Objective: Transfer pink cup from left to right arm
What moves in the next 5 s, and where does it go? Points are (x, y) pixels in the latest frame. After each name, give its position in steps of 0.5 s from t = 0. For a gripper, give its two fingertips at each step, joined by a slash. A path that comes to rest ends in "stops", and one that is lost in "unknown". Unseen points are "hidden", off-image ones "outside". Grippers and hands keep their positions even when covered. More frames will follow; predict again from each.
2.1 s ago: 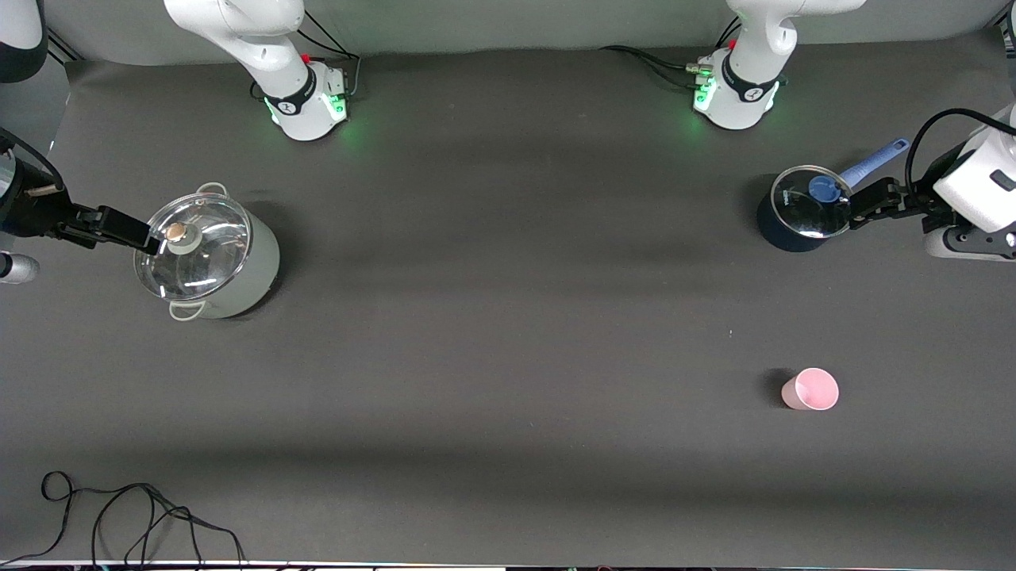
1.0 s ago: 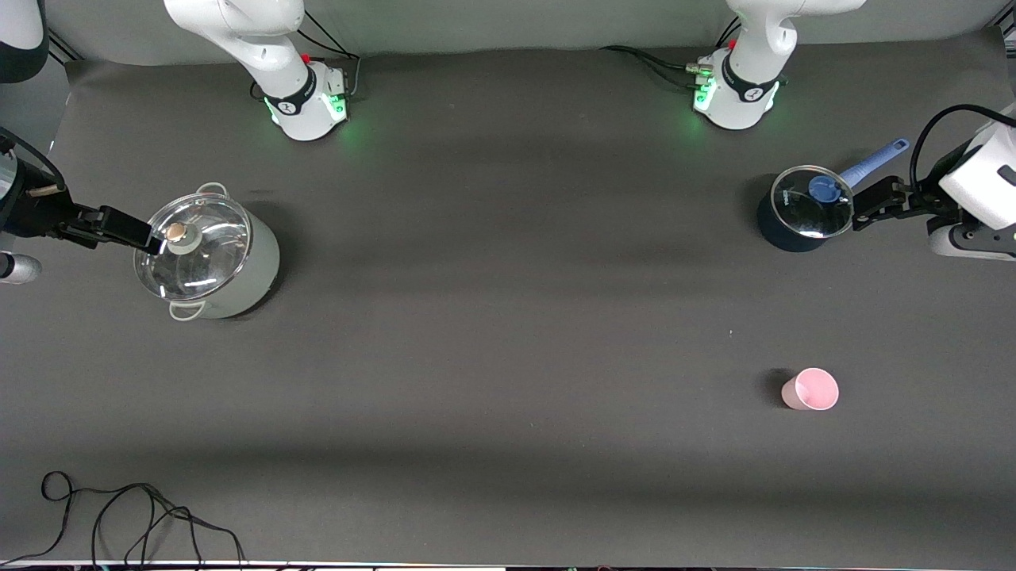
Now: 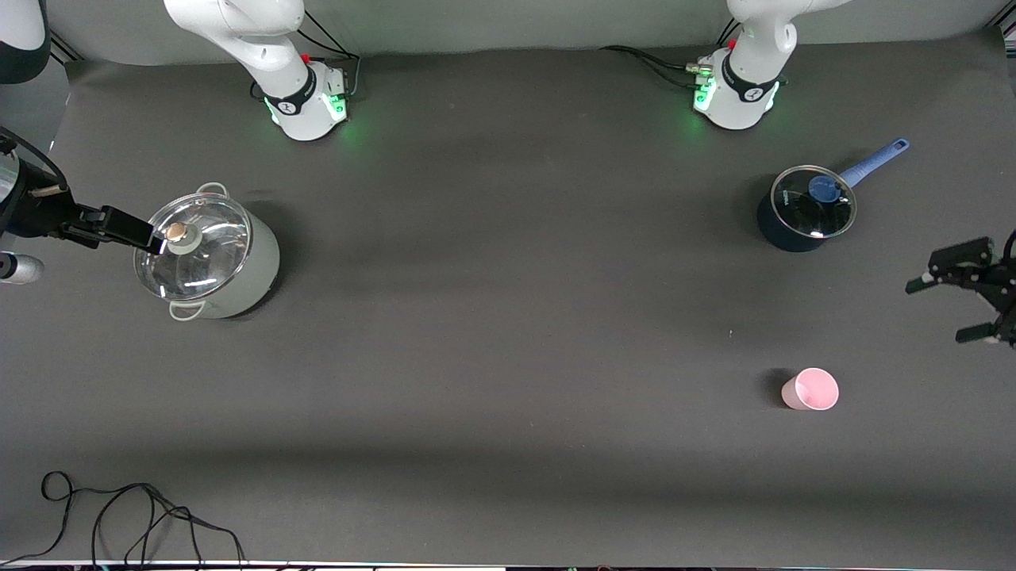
pink cup: (810, 389) (810, 389) (810, 389) (810, 389) (810, 389) (810, 389) (810, 389) (805, 393) (796, 401) (784, 407) (695, 358)
robot's left gripper: (909, 291)/(956, 336) (904, 331)/(938, 380) (861, 353)/(883, 401) (851, 350)/(875, 395) (818, 347)/(842, 387) (803, 352)/(829, 391) (793, 364)/(821, 403) (786, 374)/(811, 408) (786, 380)/(805, 406) (762, 400)/(782, 427) (676, 365)/(694, 398)

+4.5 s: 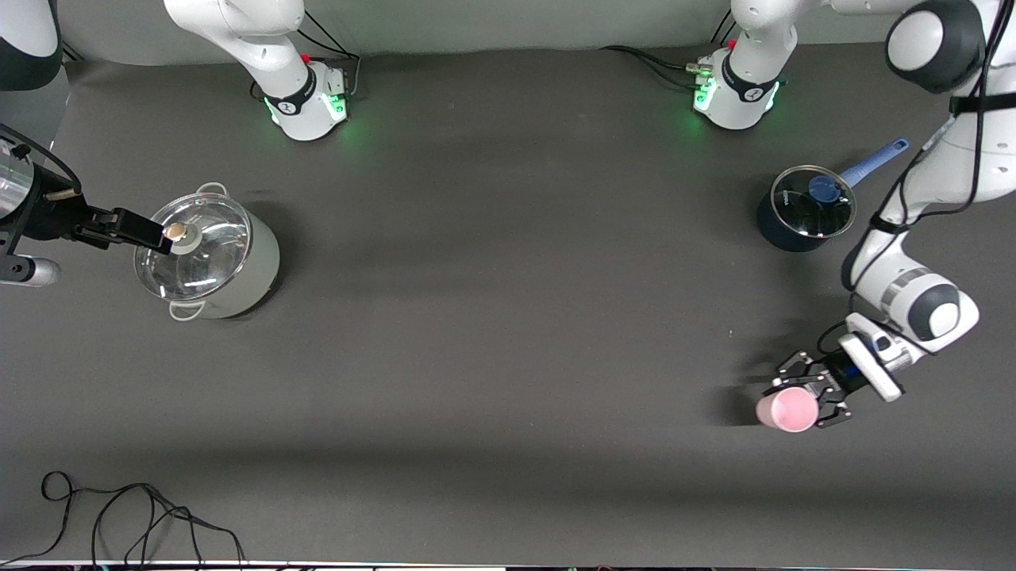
pink cup: (787, 409) (698, 360) (608, 310) (530, 263) (486, 222) stops
robot's left gripper: (764, 399)/(784, 427) (679, 367)/(697, 399) (592, 319)/(609, 353) (517, 247)/(535, 281) (474, 207)/(493, 240) (476, 212)/(497, 246) stops
robot's right gripper: (111, 243)/(167, 248) (112, 243)/(168, 248) (114, 243)/(170, 248) (117, 241)/(172, 249) (195, 217)/(233, 245) (309, 183)/(331, 228) (401, 185)/(415, 233) (455, 189)/(482, 230) (440, 182)/(471, 223) (444, 190)/(475, 230) (458, 206)/(469, 221)

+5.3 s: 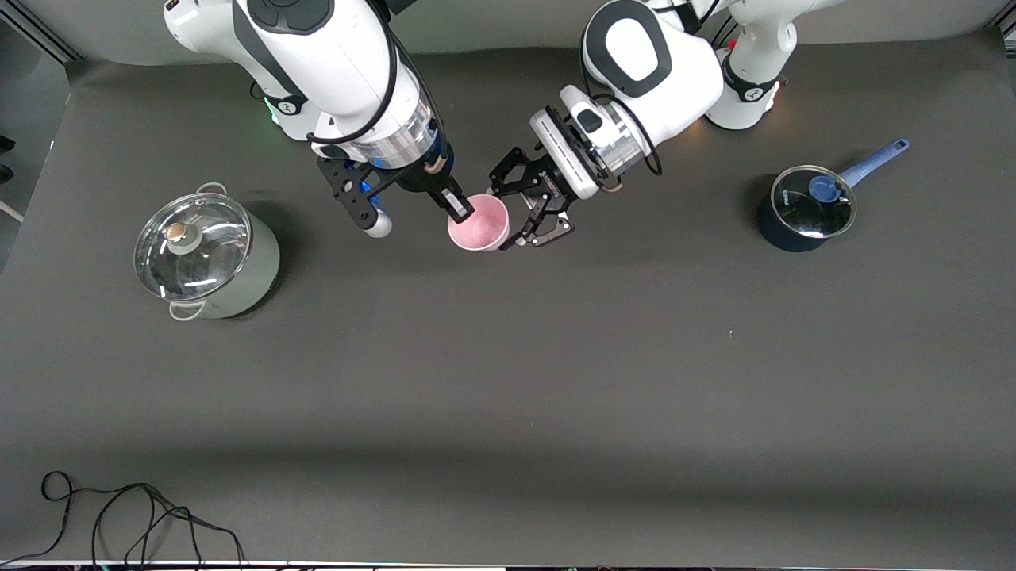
pink cup: (479, 224) (476, 227) (438, 244) (306, 286) (228, 328) (259, 357) (277, 366) stops
robot's left gripper: (477, 214)/(499, 247) (479, 207)/(510, 254) (499, 228)/(533, 278) (586, 262)/(608, 319) (663, 219)/(666, 275) (767, 203)/(788, 244) (846, 215)/(893, 248) (886, 212)/(953, 228) (894, 228)/(964, 232) (880, 240)/(949, 238) (888, 237)/(957, 232)
robot's right gripper: (461, 212)/(464, 216) (460, 212)/(462, 214) (418, 233)/(420, 234) (281, 280)/(284, 281) (201, 326)/(204, 327) (240, 358)/(243, 359) (259, 365)/(261, 366) (251, 366)/(266, 368) (207, 351)/(242, 355) (110, 245)/(165, 246) (90, 222)/(149, 223)

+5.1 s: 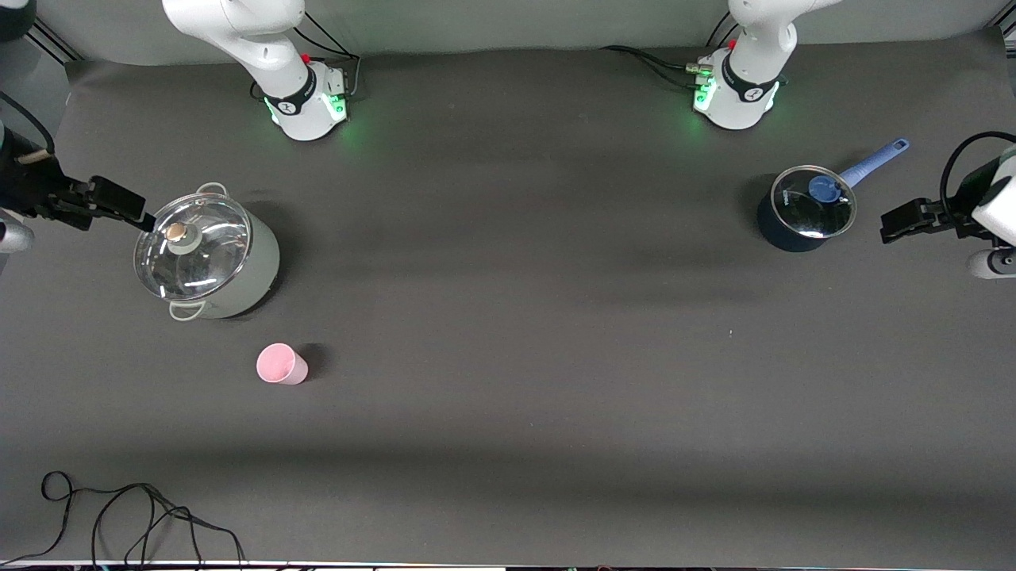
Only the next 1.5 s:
robot's left gripper: (886, 236)/(955, 232) (862, 235)/(930, 235) (859, 240)/(927, 242) (859, 241)/(926, 242)

